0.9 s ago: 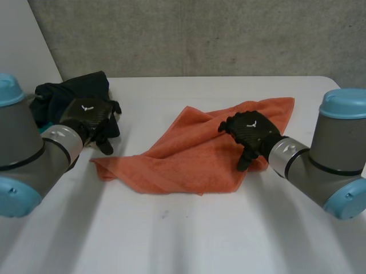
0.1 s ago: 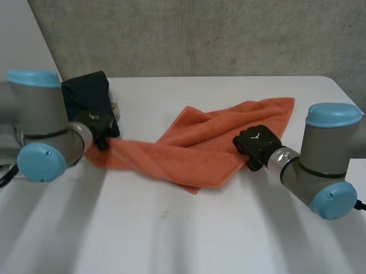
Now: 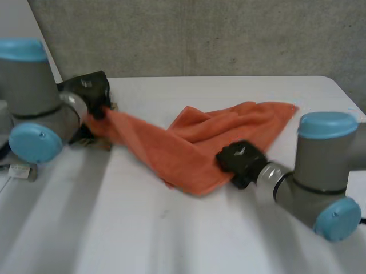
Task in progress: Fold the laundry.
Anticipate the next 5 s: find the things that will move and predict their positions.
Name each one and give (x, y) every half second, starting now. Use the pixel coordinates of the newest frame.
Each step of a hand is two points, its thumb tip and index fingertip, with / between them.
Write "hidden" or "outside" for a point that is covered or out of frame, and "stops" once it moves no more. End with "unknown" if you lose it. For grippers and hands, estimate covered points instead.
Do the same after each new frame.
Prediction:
orange towel: (196, 143) (161, 139) (158, 132) (193, 71) (198, 128) (199, 140) (199, 137) (212, 130) (227, 121) (238, 119) (211, 30)
left robot hand: (100, 116)/(108, 106) (94, 25)/(98, 10) outside (97, 58)/(102, 45) (100, 127)/(111, 85) (95, 158)/(97, 125) (107, 161)/(116, 126) (115, 163)/(126, 131) (122, 167)/(131, 139) (123, 152)/(132, 135) (88, 29)/(89, 15)
right robot hand: (234, 182)/(222, 168) (189, 177)/(173, 128) (202, 134)/(197, 116) (262, 82)/(257, 64) (284, 139)/(263, 100) (276, 145)/(254, 120) (273, 116)/(261, 105) (278, 91)/(270, 82) (285, 69)/(278, 59) (289, 55)/(283, 44) (310, 25)/(305, 11)

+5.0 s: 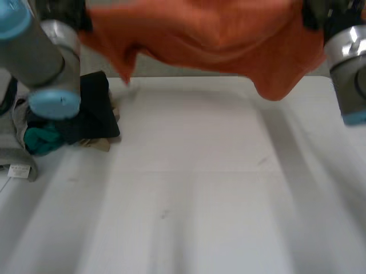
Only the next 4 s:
orange towel: (211, 30) (201, 131) (199, 131) (201, 127) (217, 114) (215, 108) (205, 17) (214, 90) (223, 163)
left robot hand: (88, 29)/(89, 15) (102, 168)/(108, 138) (98, 152)/(106, 129) (86, 130)/(95, 113) (59, 93)/(66, 79) (81, 90)/(86, 73) outside outside (81, 159)/(89, 143)
right robot hand: (310, 25)/(305, 11) (284, 171)/(268, 140) (284, 173)/(274, 144) (300, 160)/(295, 135) (360, 99)/(354, 84) (344, 89)/(333, 77) outside outside (361, 152)/(345, 139)

